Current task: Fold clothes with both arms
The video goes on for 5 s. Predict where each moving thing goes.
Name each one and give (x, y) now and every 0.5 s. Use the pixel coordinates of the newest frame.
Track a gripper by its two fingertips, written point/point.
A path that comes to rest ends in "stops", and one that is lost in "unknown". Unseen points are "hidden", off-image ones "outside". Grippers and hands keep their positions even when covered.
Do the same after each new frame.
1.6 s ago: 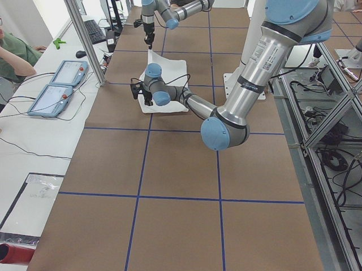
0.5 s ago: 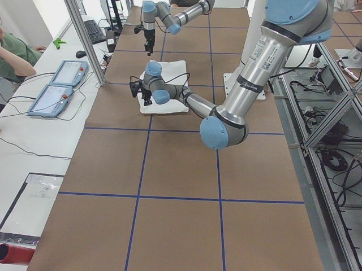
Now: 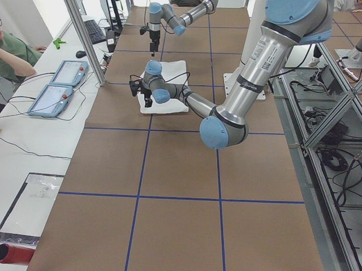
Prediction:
white cloth: (163, 87) (163, 87) (163, 87) (163, 87) (164, 86) (169, 79) (181, 75) (194, 71) (206, 67) stops
robot's left gripper: (146, 106)/(143, 94) (147, 102)/(144, 89) (147, 100)/(144, 87) (147, 99)/(144, 86) (147, 99)/(144, 86) (147, 98)/(144, 85) (147, 96)/(144, 83) (147, 93)/(144, 80) (148, 92)/(146, 78) (172, 90)/(170, 77) (200, 91)/(195, 80)
robot's right gripper: (156, 57)/(160, 52) (175, 60)/(178, 55) (181, 64)/(183, 59) (184, 66)/(185, 61) (185, 64)/(185, 63) (190, 56)/(190, 56) (208, 52)/(208, 52) (232, 52)/(232, 52) (239, 54)/(238, 52) (221, 51)/(220, 47) (207, 45)/(207, 43)

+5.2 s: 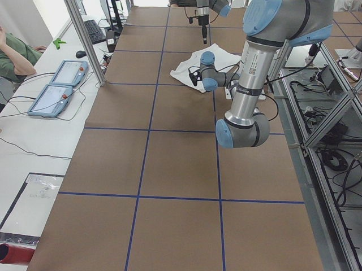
white cloth: (206, 67) (206, 67) (206, 67) (206, 67) (202, 69) (191, 73) (178, 77) (170, 80) (166, 81) stops
robot's left gripper: (207, 91)/(202, 81) (208, 94)/(203, 84) (206, 93)/(201, 86) (203, 90)/(203, 89) (198, 88)/(198, 88) (176, 92)/(175, 91) (150, 93)/(149, 92) (138, 89)/(138, 88) (133, 89)/(133, 87) (129, 92)/(129, 83) (138, 96)/(138, 83)
robot's right gripper: (205, 44)/(205, 42) (204, 44)/(204, 42) (204, 44)/(204, 43) (204, 44)/(204, 42) (203, 44)/(203, 42) (201, 42)/(201, 41) (198, 42)/(199, 40) (197, 42)/(197, 40) (195, 42)/(196, 40) (187, 45)/(188, 43) (172, 57)/(174, 51)

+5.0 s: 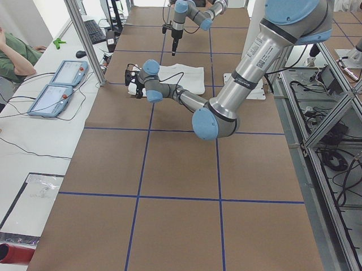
robot's left gripper: (136, 96)/(136, 83) (152, 90)/(153, 76) (158, 84)/(158, 70) stops
robot's right gripper: (174, 56)/(175, 50) (156, 63)/(159, 56) (142, 67)/(145, 59) (139, 69)/(141, 60) (139, 69)/(140, 61) (139, 70)/(140, 61) (139, 69)/(140, 61) (139, 67)/(139, 58) (138, 64)/(138, 55) (137, 63)/(137, 55) (141, 68)/(141, 60)

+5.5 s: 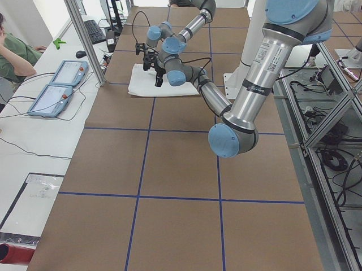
robot's right gripper: (147, 70)/(146, 61) (151, 70)/(150, 61) (153, 68)/(152, 59) (154, 68)/(153, 59) (155, 68)/(154, 59) (157, 66)/(155, 57) (157, 63)/(156, 54) (159, 63)/(157, 54) (167, 63)/(165, 55) (172, 66)/(170, 57) (174, 67)/(172, 59)

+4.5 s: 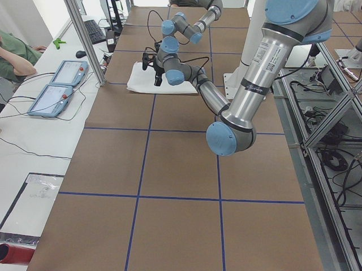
robot's left gripper: (155, 85)/(156, 71) (156, 84)/(156, 71) (156, 84)/(156, 71) (156, 85)/(156, 71) (155, 85)/(156, 71) (155, 85)/(156, 72) (155, 86)/(156, 72) (155, 86)/(156, 73) (154, 87)/(155, 74) (154, 87)/(155, 73) (167, 86)/(167, 73)
robot's right gripper: (172, 66)/(170, 57) (174, 67)/(172, 59) (176, 66)/(174, 57) (182, 61)/(179, 53) (185, 60)/(182, 51) (180, 63)/(178, 55) (182, 67)/(180, 59) (186, 67)/(184, 59) (191, 66)/(189, 58) (194, 63)/(192, 55) (194, 60)/(192, 53)

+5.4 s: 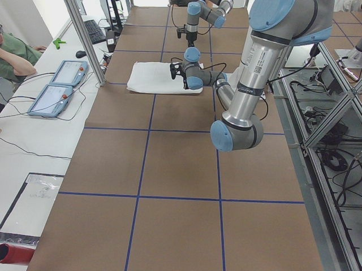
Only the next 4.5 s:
robot's left gripper: (184, 88)/(182, 75) (194, 90)/(191, 78) (197, 93)/(195, 83) (197, 94)/(195, 85) (197, 93)/(195, 86) (198, 93)/(197, 86) (199, 92)/(198, 87) (199, 89)/(198, 88) (197, 86)/(197, 85) (198, 85)/(197, 85)
robot's right gripper: (191, 58)/(190, 52) (188, 56)/(187, 51) (188, 56)/(187, 51) (188, 56)/(187, 51) (188, 56)/(187, 51) (187, 56)/(187, 51) (187, 56)/(187, 51) (187, 57)/(187, 51) (194, 63)/(196, 57) (198, 68)/(204, 63)

